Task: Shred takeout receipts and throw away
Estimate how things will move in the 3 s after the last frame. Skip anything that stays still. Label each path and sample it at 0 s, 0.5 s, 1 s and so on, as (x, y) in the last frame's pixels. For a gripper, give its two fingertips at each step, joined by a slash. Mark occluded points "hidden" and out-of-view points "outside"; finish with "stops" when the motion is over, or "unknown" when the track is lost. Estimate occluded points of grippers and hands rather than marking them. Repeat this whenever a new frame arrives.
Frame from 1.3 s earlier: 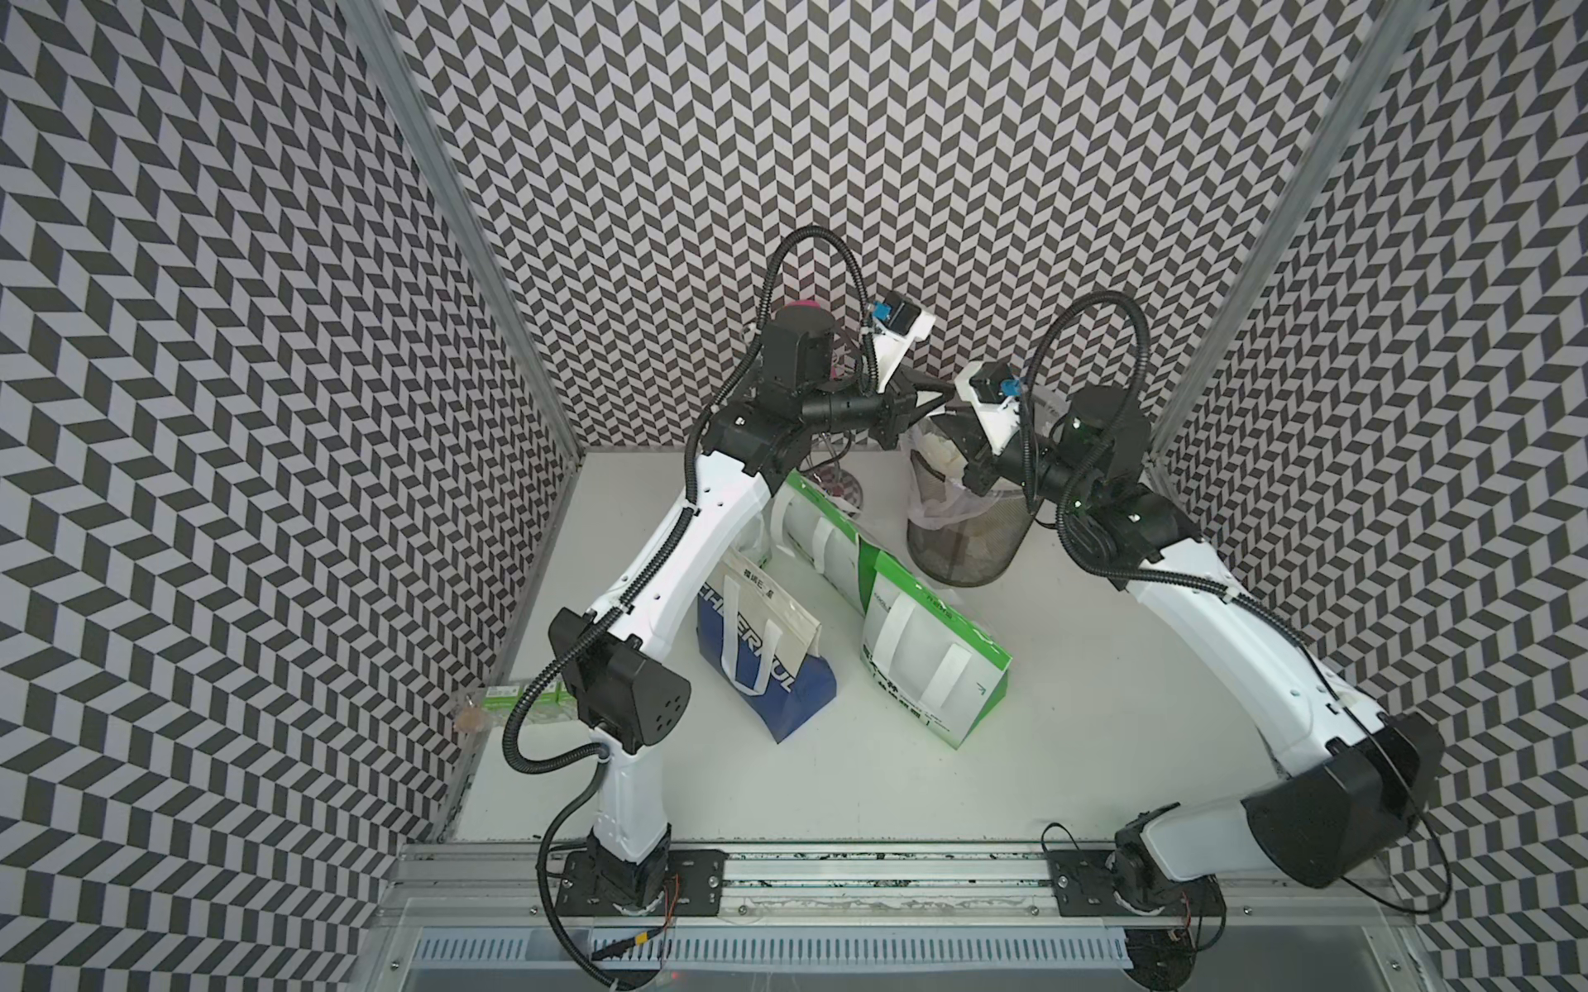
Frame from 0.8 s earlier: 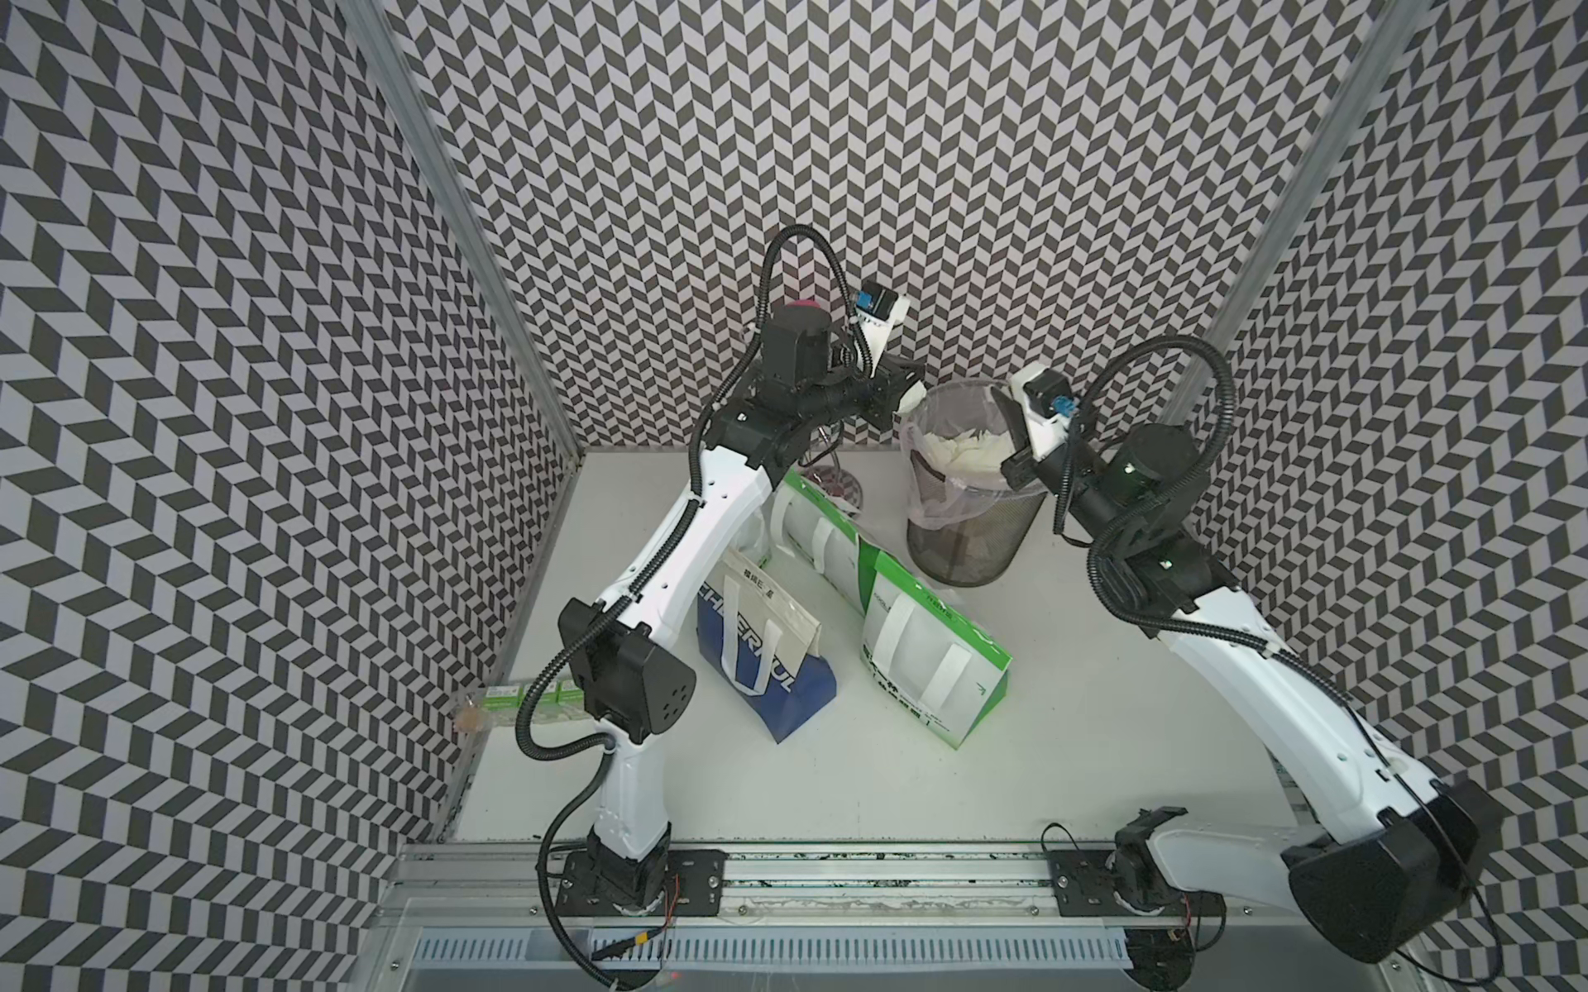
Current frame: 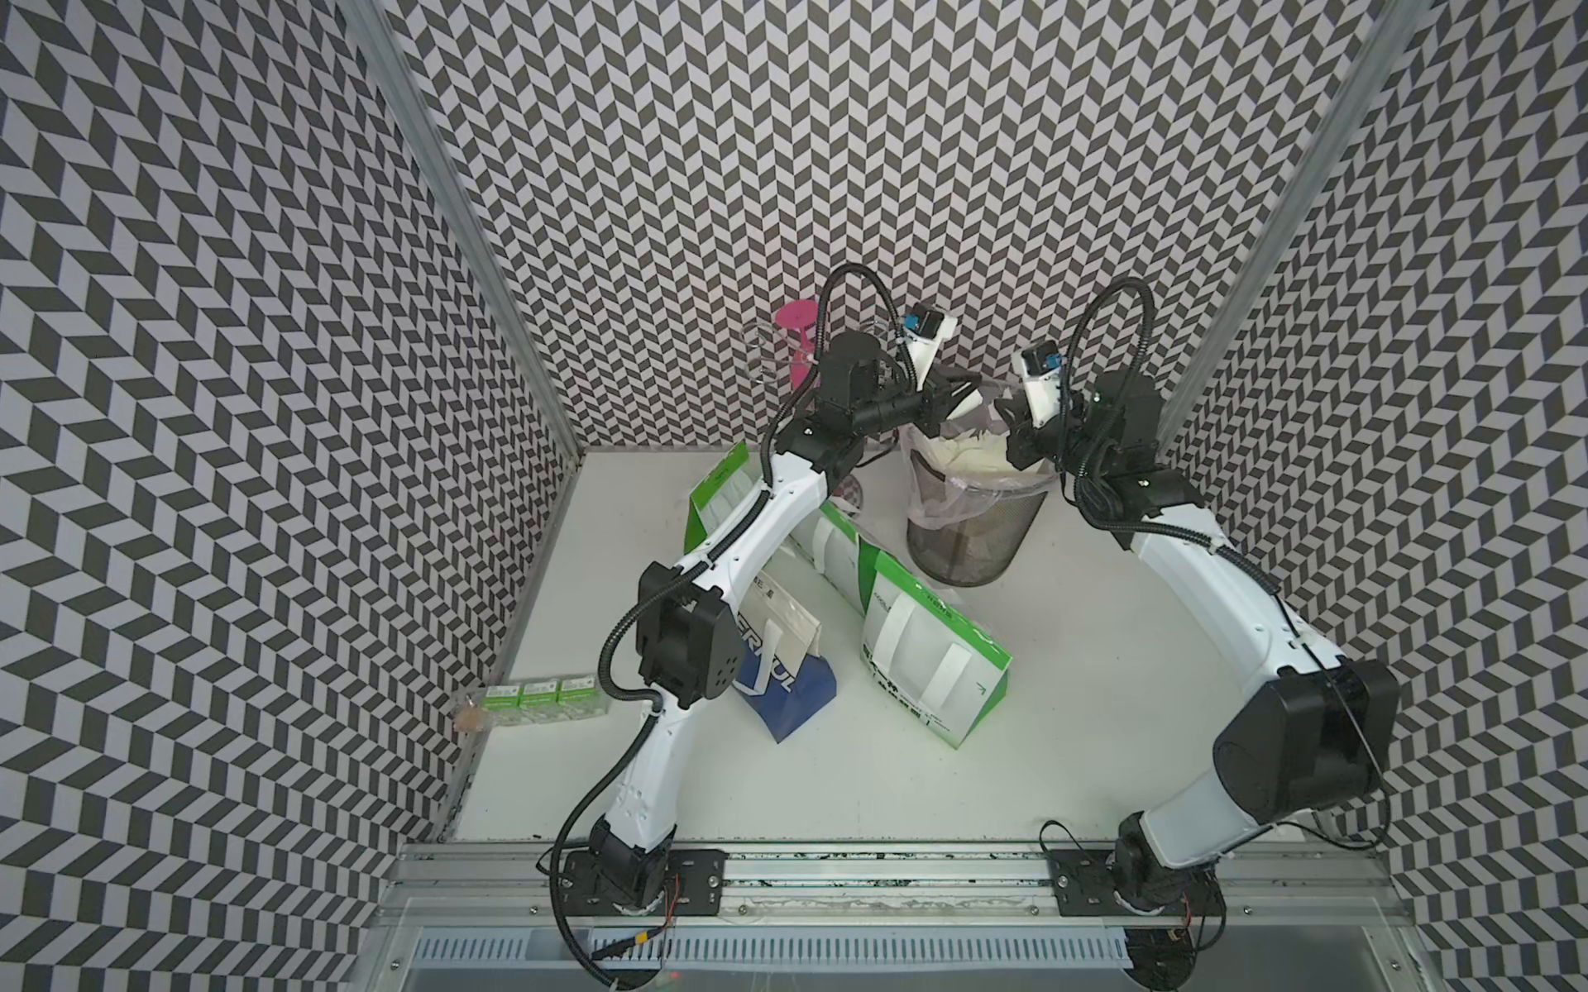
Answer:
white paper receipt: (965, 404) (975, 444) (982, 453) stops
robot's left gripper: (976, 375)/(977, 376) (958, 379)/(987, 398) (761, 315)/(825, 344) (548, 508)/(617, 493) (587, 595)/(647, 572) (607, 590)/(668, 574) (619, 585)/(681, 575)
robot's right gripper: (997, 400)/(998, 399) (985, 403)/(1021, 384) (1043, 423)/(1107, 407) (1079, 528)/(1147, 533) (1074, 555)/(1138, 564) (1056, 562)/(1117, 565) (1043, 565)/(1104, 562)

